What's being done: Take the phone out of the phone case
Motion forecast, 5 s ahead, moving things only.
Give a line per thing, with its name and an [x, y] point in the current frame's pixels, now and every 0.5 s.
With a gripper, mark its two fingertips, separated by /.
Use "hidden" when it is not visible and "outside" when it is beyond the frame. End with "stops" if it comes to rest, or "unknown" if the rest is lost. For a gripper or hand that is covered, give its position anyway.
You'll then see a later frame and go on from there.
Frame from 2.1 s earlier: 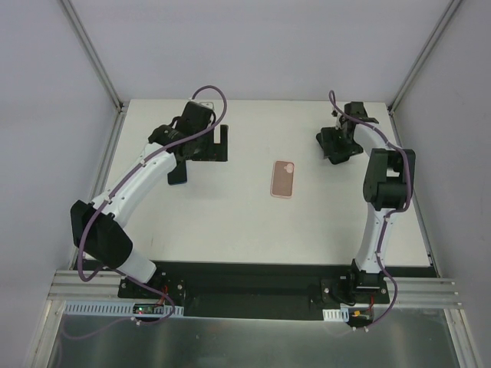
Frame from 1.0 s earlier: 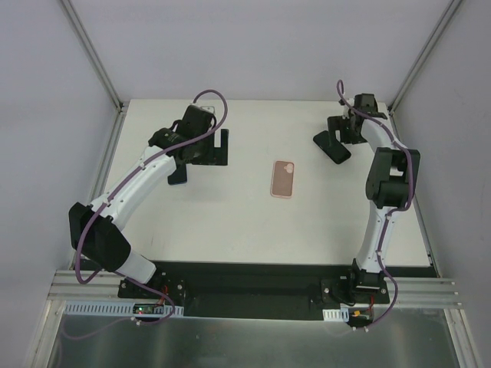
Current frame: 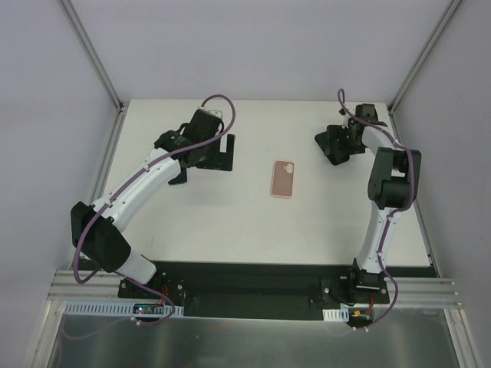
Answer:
black phone in dark case: [331, 148] [328, 146] [328, 147] [323, 153] [313, 169] [307, 180] [303, 185] [294, 194] stops
robot's left gripper: [204, 163]/[232, 166] [206, 163]/[233, 167] [206, 163]/[233, 165] [207, 157]/[234, 156] [230, 164]/[253, 158] [254, 176]/[271, 165] [265, 185]/[281, 173] [258, 186]/[274, 173] stops
robot's right gripper: [326, 154]/[347, 154] [321, 158]/[343, 154] [322, 158]/[339, 155] [318, 163]/[335, 161] [310, 181]/[328, 181] [296, 189]/[314, 188] [293, 197]/[312, 195] [279, 208]/[300, 202] [280, 203]/[304, 197] [284, 202]/[308, 198] [280, 201]/[303, 197]

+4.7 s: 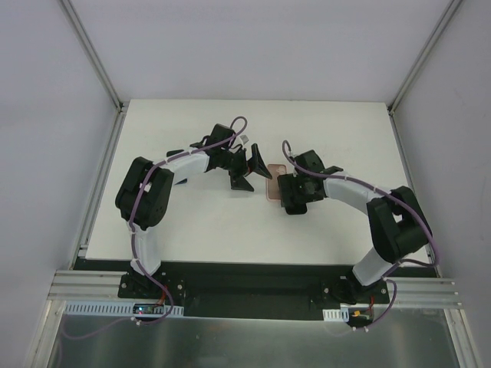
black phone in dark case: [294, 194] [293, 192] [294, 194] [293, 197] [289, 197] [285, 196] [278, 191] [272, 186] [272, 181] stops
robot's left gripper: [256, 188]/[272, 176] [256, 188]/[272, 176] [256, 188]/[272, 176] [257, 189]/[273, 177] [270, 192]/[284, 182] [278, 189]/[284, 185] [280, 187]/[281, 187] [268, 174]/[269, 173] [267, 167]/[267, 167] stops
robot's right gripper: [282, 205]/[305, 200] [280, 199]/[302, 195] [282, 198]/[301, 196] [284, 201]/[303, 198] [278, 203]/[297, 199] [274, 202]/[293, 199] [274, 201]/[297, 198] [295, 193]/[317, 195] [293, 194]/[312, 199] [288, 197]/[308, 201] [289, 195]/[304, 197]

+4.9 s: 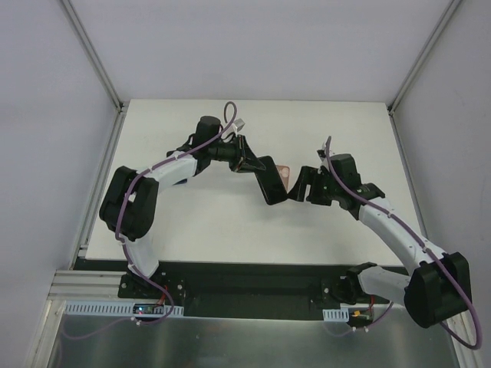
black phone in dark case: [271, 180] [270, 180] [270, 179] [270, 178] [270, 177] [271, 177] [270, 179] [276, 180] [277, 177] [277, 173] [278, 169]
robot's left gripper: [266, 168]/[266, 167] [264, 168]/[265, 167] [264, 166]/[265, 165] [264, 167]/[265, 166] [266, 164]/[267, 163] [266, 164]/[267, 162] [266, 167]/[267, 165] [270, 167]/[271, 165] [271, 163]/[271, 161] [272, 160]/[273, 158] [270, 161]/[271, 152]
robot's right gripper: [289, 195]/[306, 198] [289, 193]/[303, 194] [288, 189]/[304, 189] [286, 190]/[302, 188] [286, 185]/[300, 185] [285, 184]/[297, 184] [283, 190]/[294, 190] [282, 186]/[296, 188] [281, 187]/[283, 188] [284, 186]/[284, 187] [282, 178]/[282, 179]

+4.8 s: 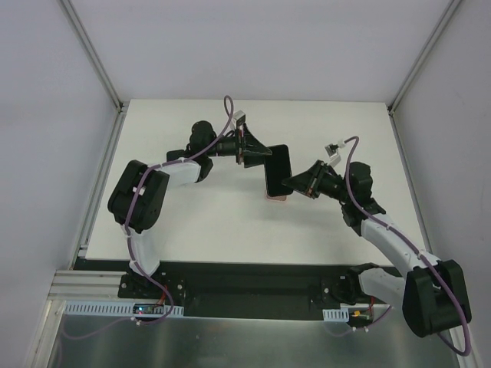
black phone in dark case: [278, 171] [276, 166] [275, 162] [278, 169] [275, 170] [276, 169] [277, 169] [274, 168] [272, 167] stops
robot's left gripper: [270, 160]/[271, 153] [272, 161]/[272, 156] [274, 157]/[274, 156] [275, 162]/[275, 161] [274, 163]/[274, 162] [274, 163]/[274, 162] [273, 162]/[274, 161] [272, 162]/[272, 161] [269, 162]/[269, 161] stops
robot's right gripper: [283, 181]/[284, 181] [280, 176]/[280, 176] [279, 172]/[279, 173] [280, 175]/[288, 180] [290, 186]/[299, 187] [290, 186]/[298, 187] [292, 185]/[295, 185] [292, 183]/[293, 183] [289, 184]/[289, 184] [287, 183]/[287, 183] [280, 178]/[292, 183]

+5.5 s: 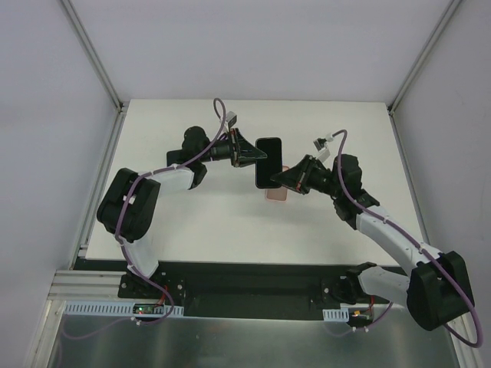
robot's right gripper: [272, 179]/[272, 179] [272, 179]/[273, 180] [270, 177]/[271, 178] [269, 175]/[272, 179] [289, 184]/[296, 185] [289, 180]/[298, 180] [281, 182]/[291, 182] [278, 182]/[288, 182] [281, 180]/[291, 180] [281, 178]/[291, 178] [277, 178]/[285, 178]

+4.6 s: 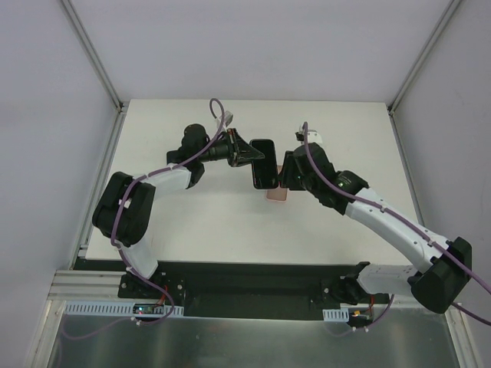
robot's left gripper: [264, 156]/[264, 155] [261, 156]/[261, 155] [259, 155]/[259, 154] [260, 158]/[260, 156] [260, 156]/[260, 155] [258, 153]/[258, 151] [259, 155]/[259, 153] [261, 153]/[261, 151] [261, 150]/[261, 149] [260, 148]/[260, 147] [258, 147]/[258, 146]
robot's right gripper: [280, 177]/[290, 177] [277, 178]/[284, 179] [273, 178]/[280, 178] [275, 186]/[281, 187] [275, 184]/[276, 185] [272, 183]/[272, 183] [273, 184]/[278, 185] [267, 186]/[280, 190] [261, 182]/[269, 183] [257, 180]/[257, 180] [257, 178]/[258, 179]

